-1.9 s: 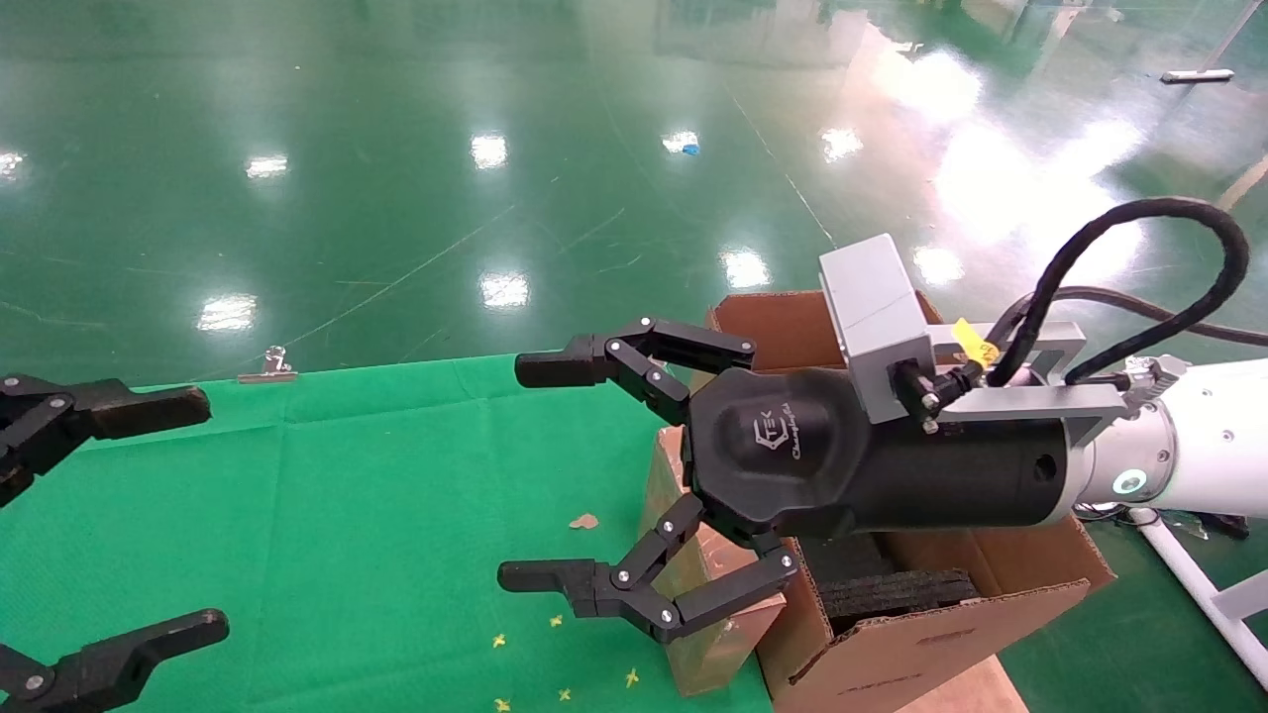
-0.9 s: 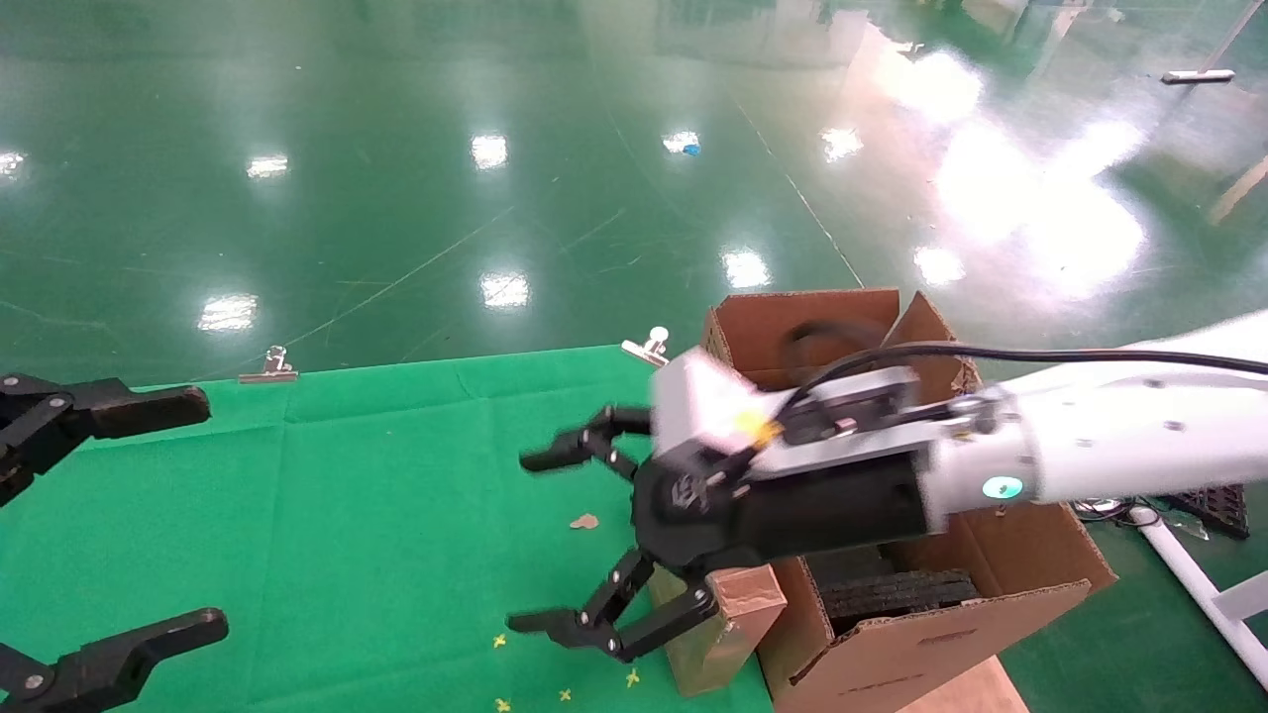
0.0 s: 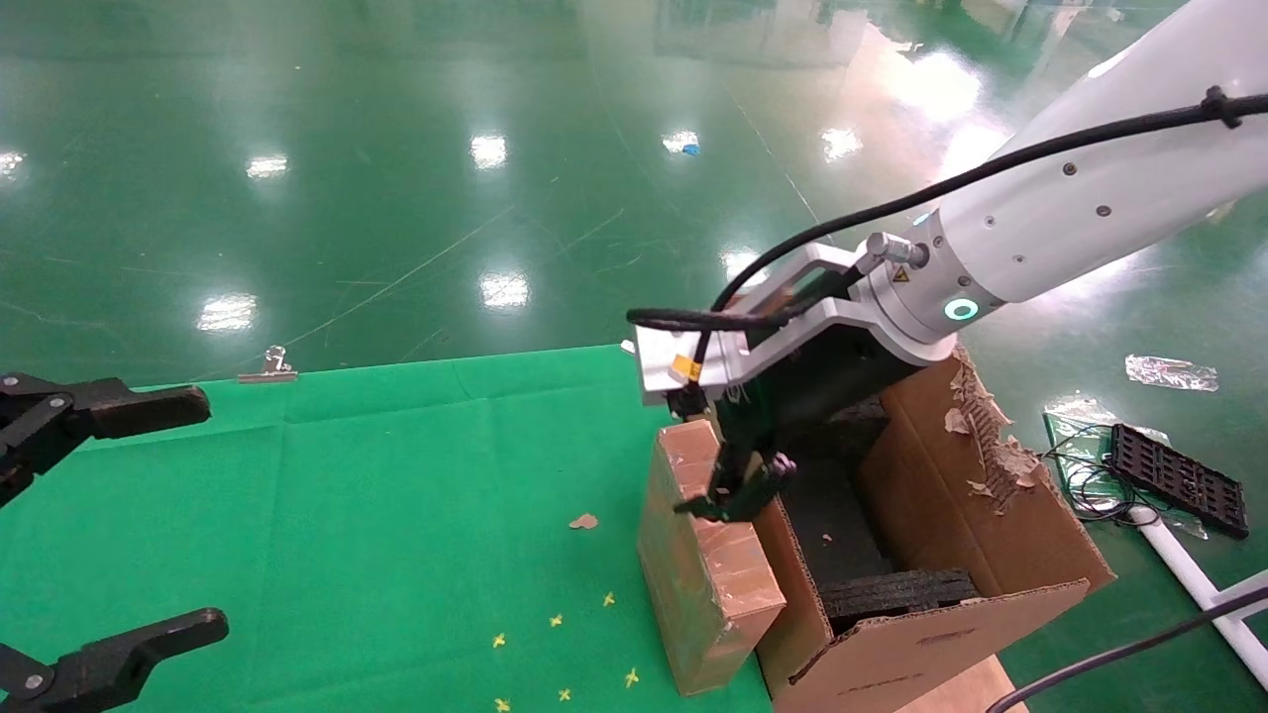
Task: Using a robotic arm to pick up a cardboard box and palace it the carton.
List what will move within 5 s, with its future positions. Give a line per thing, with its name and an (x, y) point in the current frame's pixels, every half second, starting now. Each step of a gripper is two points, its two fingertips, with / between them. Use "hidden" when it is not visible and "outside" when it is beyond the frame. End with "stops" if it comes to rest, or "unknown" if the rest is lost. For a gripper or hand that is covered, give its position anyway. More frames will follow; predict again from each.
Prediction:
small taped cardboard box: (707, 557) (707, 557) (707, 557) (707, 557) (707, 557) (707, 557) (716, 557) (753, 470) (834, 255) (930, 296) (964, 414)
robot's left gripper: outside/(45, 501) outside/(45, 501) outside/(45, 501) outside/(45, 501) outside/(45, 501) outside/(45, 501) (64, 711)/(56, 507) (93, 662)/(86, 530) (109, 610)/(106, 567) (110, 593)/(110, 582) (110, 599)/(108, 576)
robot's right gripper: (672, 520)/(656, 426) (741, 535)/(722, 444) (735, 555)/(719, 464) (727, 545)/(750, 466) (686, 559)/(744, 515) (690, 566)/(748, 522) (706, 580)/(756, 541) (710, 523)/(737, 502) (772, 257)/(787, 249) (927, 306)/(942, 302) (981, 424)/(996, 422)

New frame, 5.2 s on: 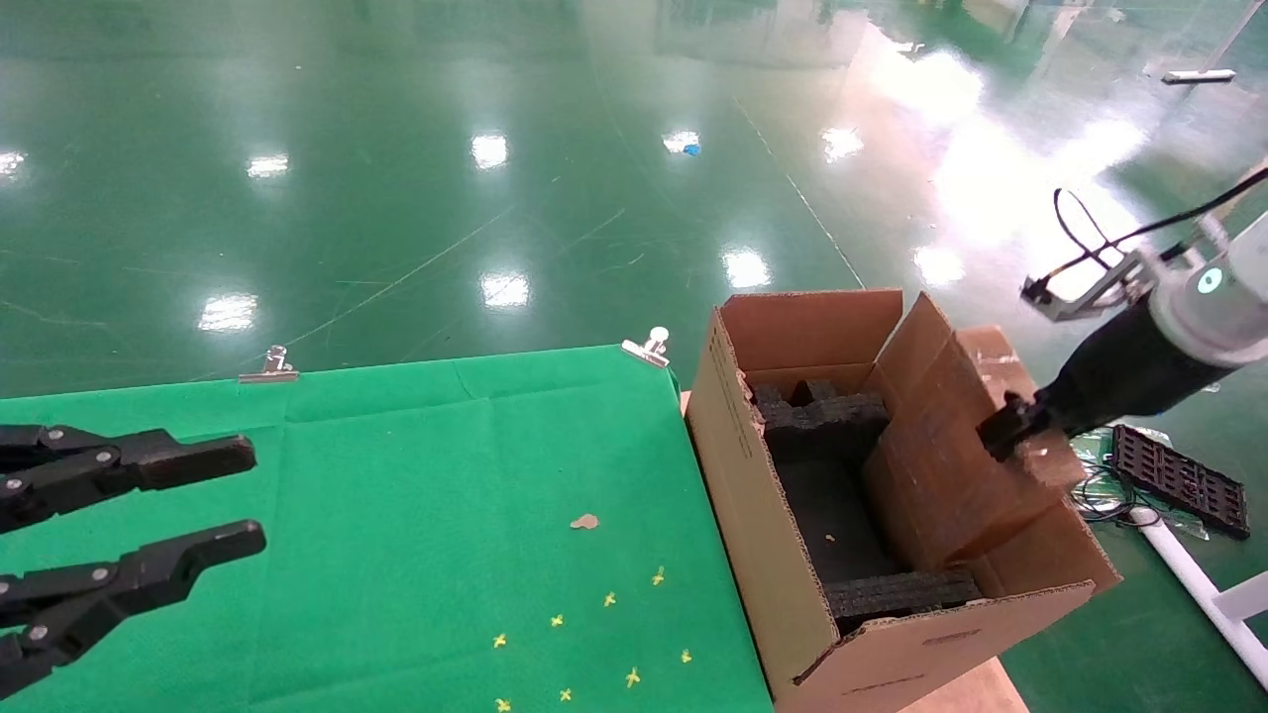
small taped cardboard box: (971, 452) (943, 466) (918, 477) (905, 479) (913, 482) (917, 501) (911, 505) (887, 520) stops
robot's left gripper: (109, 610)/(106, 567) (95, 659)/(87, 532) (64, 710)/(56, 507) outside/(45, 501) stops
robot's right gripper: (988, 450)/(1004, 447) (958, 476)/(972, 474) (919, 488)/(930, 486) (902, 499)/(912, 497) (912, 488)/(930, 484) (902, 440)/(944, 431) (869, 454)/(924, 441) (835, 431)/(889, 414) (796, 303)/(848, 284) (697, 314)/(741, 288) (610, 352)/(648, 306)

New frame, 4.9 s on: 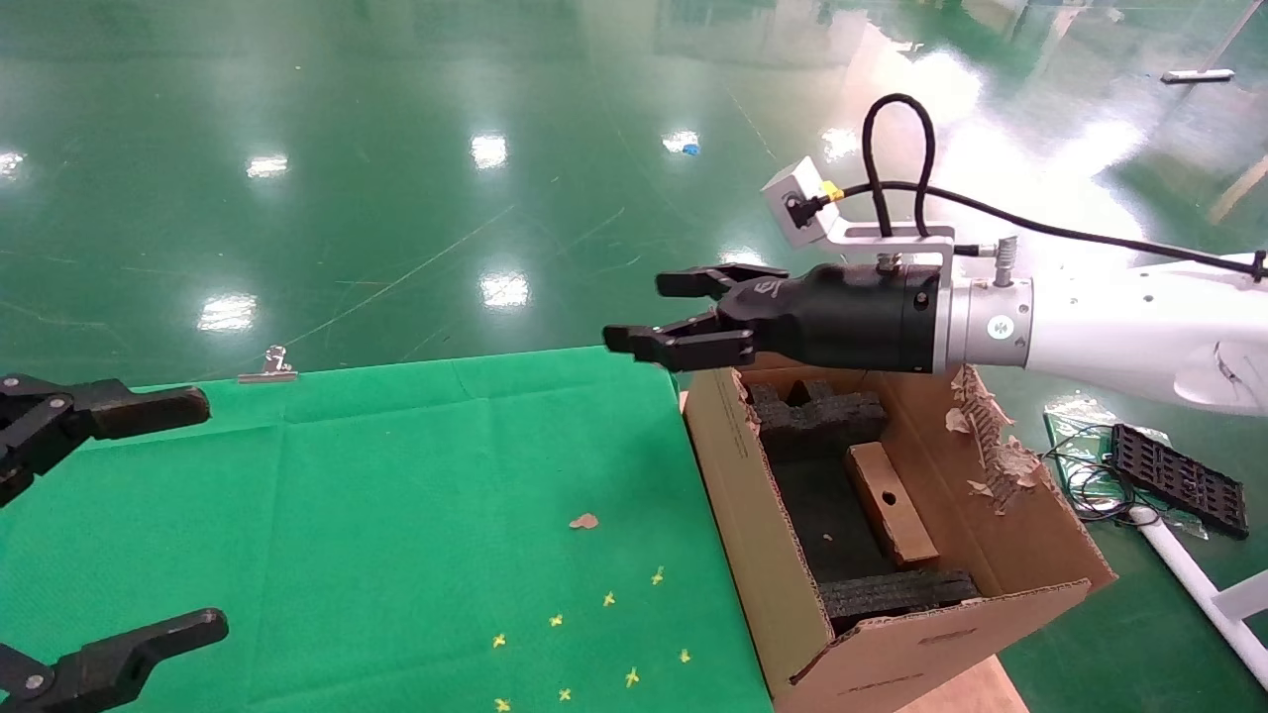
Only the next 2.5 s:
robot's right gripper: (625, 343)/(664, 302) (562, 400)/(591, 326) (530, 527)/(543, 388) (529, 601)/(532, 429) (529, 584)/(534, 420) (529, 580)/(534, 417)

